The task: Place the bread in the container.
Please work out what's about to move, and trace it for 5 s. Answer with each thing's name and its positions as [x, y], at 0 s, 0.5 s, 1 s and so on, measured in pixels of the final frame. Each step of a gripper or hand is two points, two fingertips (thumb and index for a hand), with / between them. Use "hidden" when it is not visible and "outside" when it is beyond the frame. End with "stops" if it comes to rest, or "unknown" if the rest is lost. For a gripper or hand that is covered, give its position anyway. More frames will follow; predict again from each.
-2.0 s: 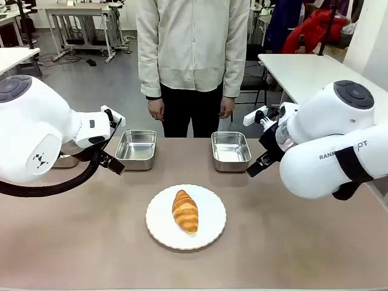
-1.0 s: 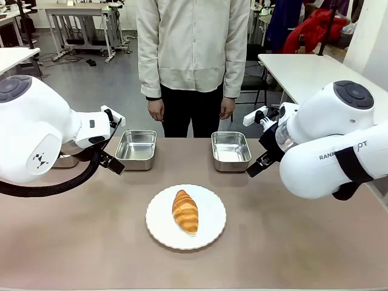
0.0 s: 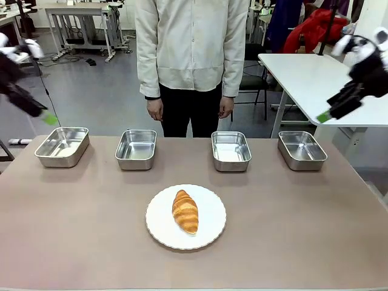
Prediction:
robot's left gripper: [64, 126]/[54, 115] [35, 124]/[32, 111] [28, 115]/[24, 104] [3, 93]/[2, 87] [6, 83]/[4, 79] [12, 86]/[10, 82] stops
robot's right gripper: [325, 106]/[313, 120] [337, 107]/[331, 122] [343, 102]/[338, 115] [370, 89]/[367, 98] [375, 85]/[372, 93] stops

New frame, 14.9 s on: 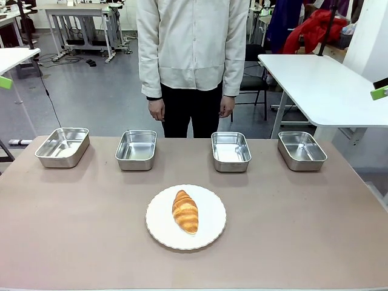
hand on the left: [164, 117]/[161, 121] [164, 117]/[161, 121] [164, 117]/[161, 121] [164, 117]/[161, 121] [163, 117]/[161, 121] [163, 117]/[161, 121] [164, 117]/[161, 120] [166, 114]/[164, 118] [176, 114]/[173, 117] [178, 112]/[176, 115] [174, 110]/[172, 113]
hand on the right: [221, 113]/[222, 118] [221, 113]/[222, 118] [221, 114]/[222, 118] [221, 114]/[222, 118] [221, 114]/[221, 118] [221, 115]/[222, 120] [224, 119]/[227, 126] [223, 120]/[228, 128] [223, 120]/[227, 131] stops

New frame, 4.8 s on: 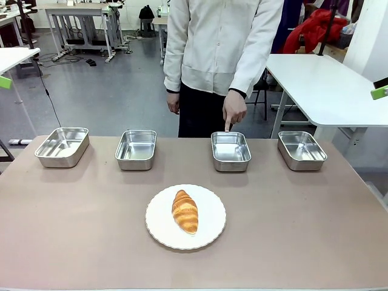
hand on the left: [179, 110]/[177, 114] [168, 109]/[165, 112] [158, 113]/[155, 116] stops
robot's right gripper: [375, 88]/[372, 95] [375, 88]/[372, 95] [344, 77]/[338, 84] [270, 109]/[248, 113] [223, 159]/[192, 165] [222, 159]/[191, 165] [215, 175]/[182, 181] [208, 195]/[175, 198] [200, 206]/[168, 209] [199, 210]/[168, 214] [196, 213]/[171, 217]

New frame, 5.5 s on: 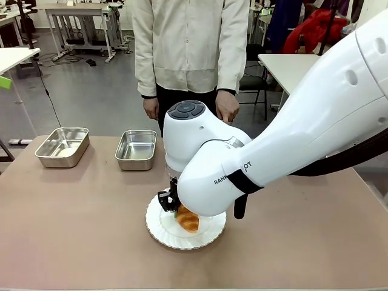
golden croissant: [187, 212] [199, 185] [212, 159] [225, 132] [232, 140] [233, 142] [230, 143] [227, 153] stops
hand on the right: [220, 119]/[227, 132] [220, 119]/[227, 132] [220, 119]/[227, 132] [219, 119]/[227, 132] [219, 119]/[227, 132] [219, 119]/[227, 132] [219, 119]/[227, 132] [219, 119]/[226, 132] [218, 116]/[224, 127] [219, 111]/[223, 117] [222, 110]/[227, 113]
robot's right gripper: [193, 213]/[176, 215] [191, 213]/[178, 215] [202, 176]/[188, 177] [225, 133]/[213, 133] [234, 141]/[223, 141] [242, 141]/[218, 142] [241, 137]/[218, 137] [242, 137]/[218, 137] [242, 137]/[217, 138] [248, 126]/[222, 127] [275, 143]/[244, 146]

